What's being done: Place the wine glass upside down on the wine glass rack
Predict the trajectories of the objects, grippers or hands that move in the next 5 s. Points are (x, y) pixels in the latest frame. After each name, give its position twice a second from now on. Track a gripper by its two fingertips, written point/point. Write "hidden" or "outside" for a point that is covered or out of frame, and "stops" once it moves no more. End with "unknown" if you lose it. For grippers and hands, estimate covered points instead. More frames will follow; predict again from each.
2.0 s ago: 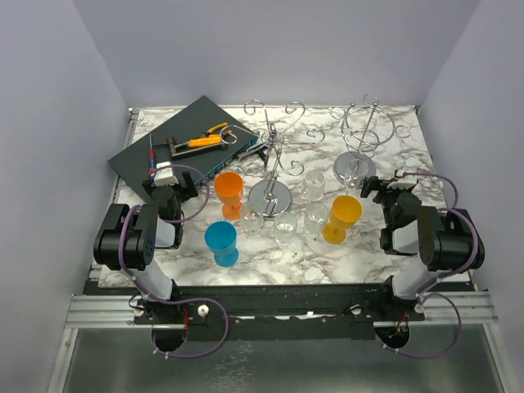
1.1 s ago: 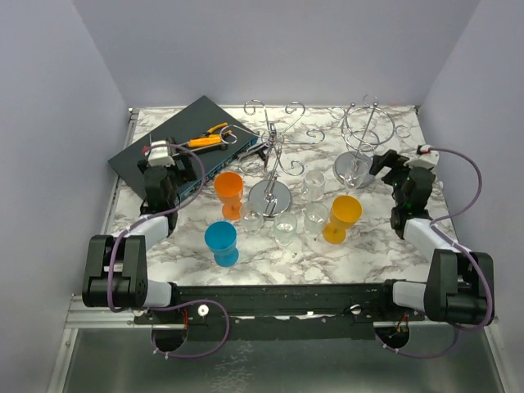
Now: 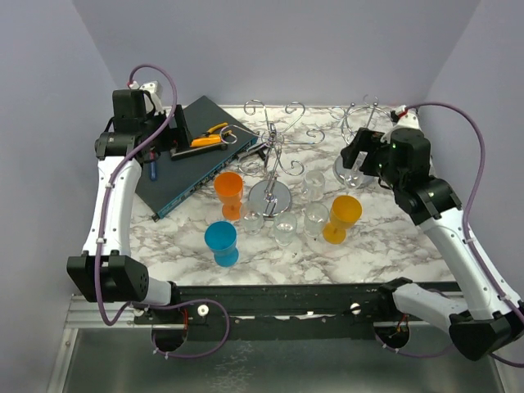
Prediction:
robot's left gripper: (162, 143)/(191, 138) (175, 143)/(203, 140) (205, 143)/(230, 146) (216, 138)/(238, 142) (224, 134)/(228, 134) (216, 131)/(219, 131) (216, 129)/(217, 129) (197, 129)/(221, 132) (170, 165)/(199, 163) (195, 176)/(216, 174) (211, 187)/(223, 187)
robot's right gripper: (345, 150)/(373, 155) (336, 128)/(363, 129) (309, 129)/(331, 127) (299, 135)/(317, 132) (300, 139)/(315, 136) (289, 139)/(303, 136) (288, 138)/(302, 136) (286, 135)/(300, 132) (288, 133)/(309, 129) (297, 121)/(322, 115) (320, 153)/(342, 151)

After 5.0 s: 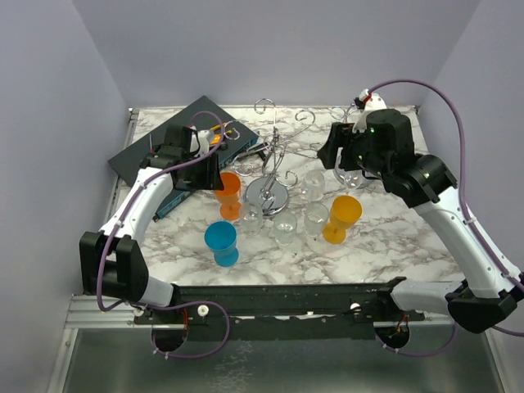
chrome wine glass rack with curled arms: (271, 160) (274, 155) (274, 155) (274, 155) (274, 155) (274, 155) (274, 155) (271, 153) (258, 147) (248, 143) (245, 142)
orange plastic goblet: (228, 195) (219, 193) (197, 200) (194, 205) (190, 211) stops
robot's left gripper: (211, 187)/(223, 188) (205, 184)/(205, 184) (184, 191)/(184, 191) (170, 198)/(194, 202) (174, 141)/(206, 145) (204, 113)/(231, 112) (229, 113)/(239, 113) (232, 110)/(233, 110) (217, 104)/(218, 104) (204, 112)/(210, 111) (193, 116)/(219, 113)
robot's right gripper: (320, 153)/(342, 151) (310, 147)/(333, 145) (303, 142)/(329, 139) (301, 133)/(328, 128) (298, 132)/(324, 126) (296, 131)/(320, 125) (295, 132)/(316, 127) (290, 132)/(309, 128) (279, 131)/(296, 126) (276, 119)/(298, 113) (283, 120)/(307, 114)

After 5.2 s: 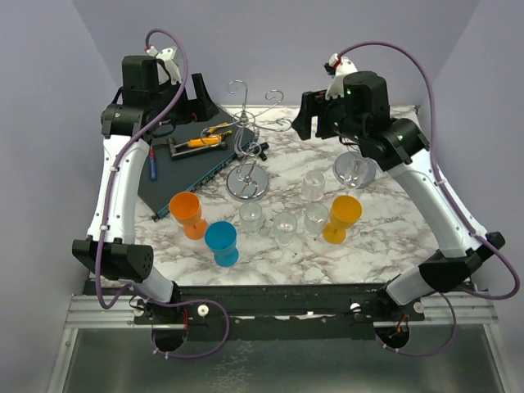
clear wine glass: (251, 218) (251, 218) (251, 218) (254, 219) (257, 220) (260, 221) (262, 189) (256, 157) (252, 149) (248, 150) (241, 154)
robot's left gripper: (188, 113)/(216, 110) (163, 122)/(194, 119) (158, 131)/(189, 128) (159, 135)/(190, 132) (160, 135)/(191, 133) (163, 137)/(193, 135) (177, 138)/(204, 144) (218, 148)/(239, 166) (226, 152)/(237, 161) (228, 154)/(235, 161) (225, 153)/(227, 155)
robot's right gripper: (292, 124)/(317, 119) (257, 220)/(277, 207) (249, 214)/(264, 205) (248, 206)/(262, 199) (256, 213)/(265, 209) (266, 213)/(268, 212) (270, 180)/(273, 179) (267, 140)/(270, 138) (257, 138)/(260, 136) (250, 139)/(253, 138) (236, 157)/(253, 146)

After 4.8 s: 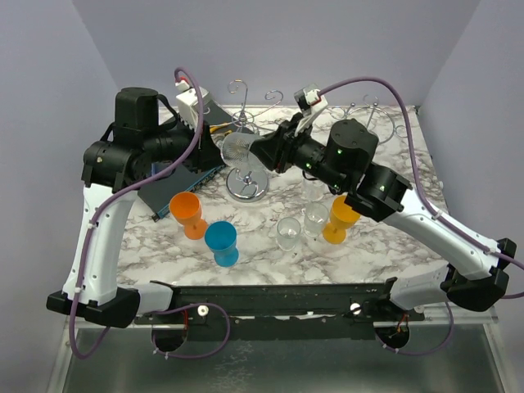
clear wine glass: (245, 152) (236, 157) (225, 175) (219, 177) (219, 182) (220, 185) (221, 183) (225, 178) (239, 173) (256, 159) (263, 158)
robot's left gripper: (228, 157)/(230, 159) (215, 144)/(217, 147) (210, 153)/(212, 157) (211, 153)/(211, 156) (214, 150)/(215, 154) (220, 157)/(220, 161) (221, 156)/(221, 159) (221, 150)/(223, 165) (213, 131)/(224, 168) (183, 108)/(214, 134) (185, 128)/(217, 144)
robot's right gripper: (246, 144)/(252, 141) (238, 174)/(262, 156) (244, 193)/(262, 168) (222, 200)/(237, 176) (216, 208)/(229, 184) (215, 210)/(227, 187) (219, 209)/(227, 191) (221, 204)/(231, 186) (234, 195)/(248, 178) (249, 178)/(265, 164) (258, 170)/(275, 157)

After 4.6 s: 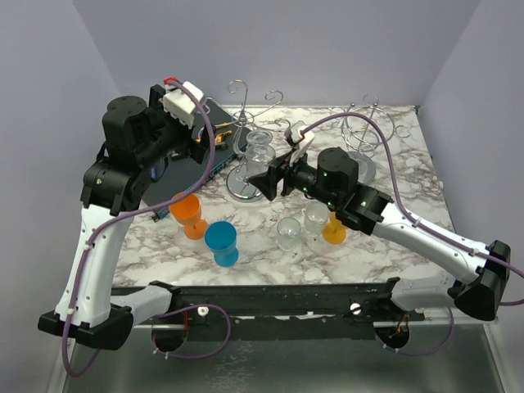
clear wine glass: (260, 156) (263, 158) (267, 161) (266, 160) (262, 157) (256, 156) (251, 155) (246, 155) (246, 159) stops
robot's left gripper: (185, 110)/(216, 134) (183, 129)/(215, 145) (177, 131)/(209, 145) (178, 137)/(205, 149) (187, 137)/(210, 149) (190, 137)/(211, 149) (193, 138)/(213, 150) (194, 138)/(214, 150) (195, 136)/(215, 149) stops
robot's right gripper: (252, 175)/(268, 161) (259, 169)/(276, 156) (264, 177)/(281, 164) (262, 176)/(278, 163) (256, 174)/(271, 161) (248, 173)/(263, 160) (244, 174)/(257, 160) (241, 175)/(253, 160) (241, 179)/(253, 162) (244, 182)/(255, 164) (245, 181)/(258, 164)

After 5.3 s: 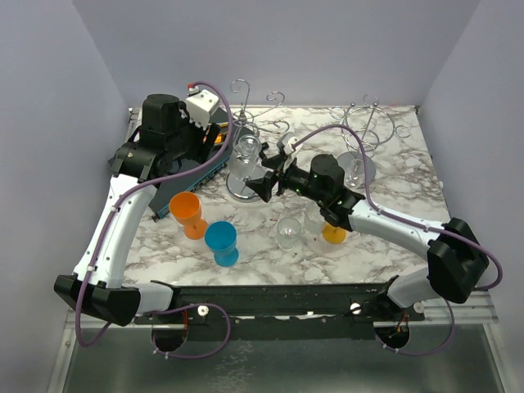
clear wine glass: (245, 157) (246, 159) (247, 160) (247, 160) (247, 160) (247, 160) (247, 161) (242, 161) (235, 163) stops
robot's left gripper: (192, 134)/(212, 146) (186, 131)/(214, 147) (183, 128)/(212, 143) (186, 133)/(211, 146) (190, 136)/(213, 148) (193, 133)/(215, 145) (196, 131)/(217, 143) (197, 126)/(217, 137) (196, 121)/(216, 131) (195, 118)/(218, 130) (178, 120)/(208, 136)
robot's right gripper: (245, 183)/(260, 163) (255, 163)/(273, 144) (263, 106)/(285, 94) (280, 80)/(296, 76) (274, 92)/(285, 89) (273, 99)/(285, 96) (278, 99)/(283, 99) (284, 104)/(288, 104) (290, 114)/(294, 114) (294, 117)/(297, 117) (294, 116)/(302, 117)

